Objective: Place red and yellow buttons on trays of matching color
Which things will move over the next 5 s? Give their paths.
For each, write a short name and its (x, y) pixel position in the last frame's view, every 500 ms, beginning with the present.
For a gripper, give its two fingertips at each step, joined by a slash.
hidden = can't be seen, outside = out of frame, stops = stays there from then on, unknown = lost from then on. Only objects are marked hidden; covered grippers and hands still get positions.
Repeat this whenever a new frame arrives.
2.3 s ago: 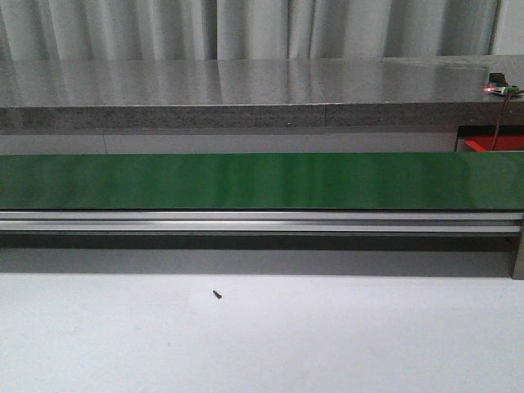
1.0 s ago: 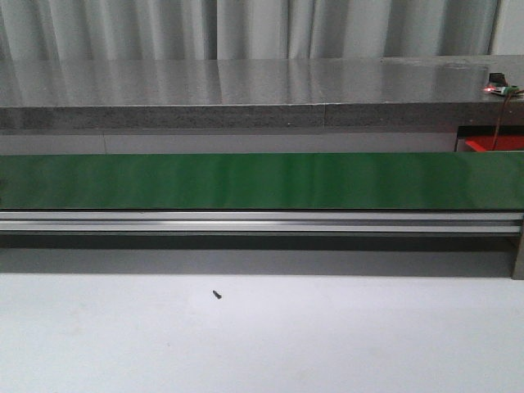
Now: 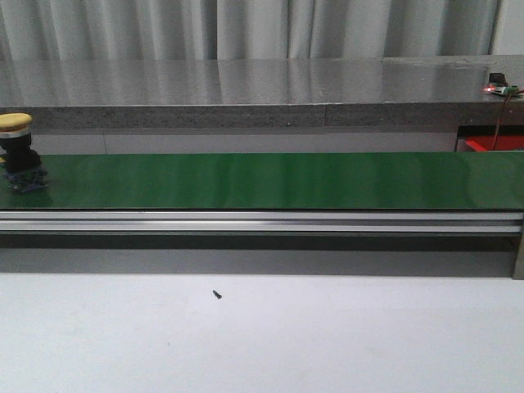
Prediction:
yellow push button: (20, 154) (43, 154) (66, 154) (92, 153) (118, 153) (144, 153) (165, 153) (187, 153) (211, 153) (236, 153) (262, 153)

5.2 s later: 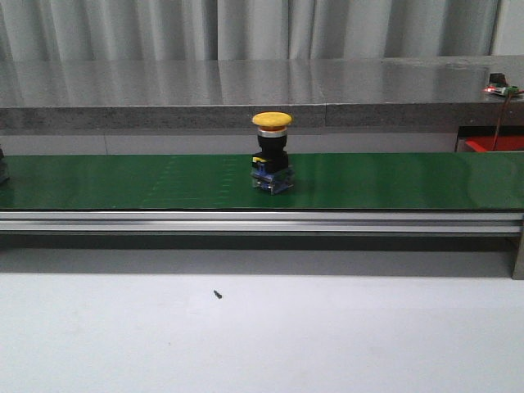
yellow push button: (272, 153) (295, 153) (319, 152) (343, 152) (367, 152) (392, 152) (418, 151) (444, 151) (454, 133) hidden hidden
yellow push button: (2, 162) (11, 156) (23, 151) (43, 151) (65, 150) (87, 150) (111, 150) (134, 150) (159, 150) (183, 150) (208, 150)
robot's right gripper: outside outside outside outside outside (435, 36)/(506, 41) (401, 97)/(470, 95) (418, 143)/(478, 140) (433, 131)/(468, 130) outside outside

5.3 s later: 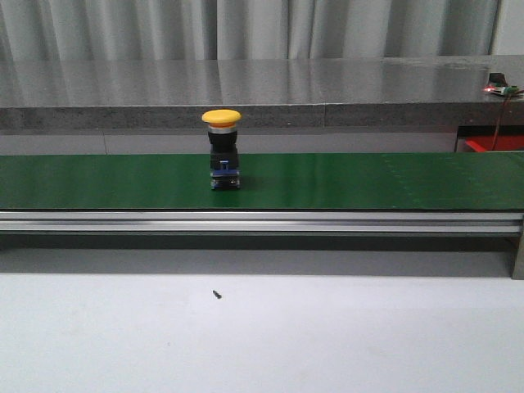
yellow push button: (224, 150) (248, 150) (275, 149) (303, 149) (329, 149) (353, 149) (377, 148) (400, 148) (423, 149) (450, 125) hidden
robot's right gripper: outside outside outside outside outside outside (447, 35)/(512, 48) (391, 102)/(456, 107) (393, 162)/(447, 160) (410, 157)/(442, 156) outside

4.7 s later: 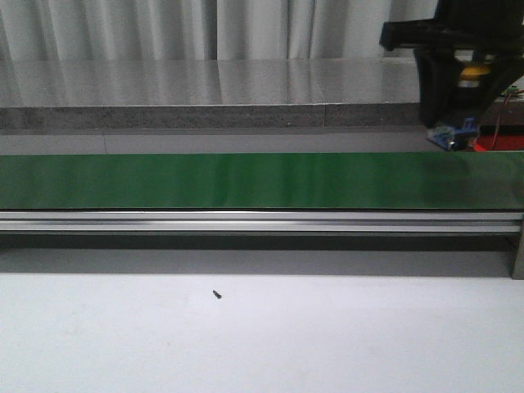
robot's right gripper: (430, 126)/(464, 126) outside outside stops

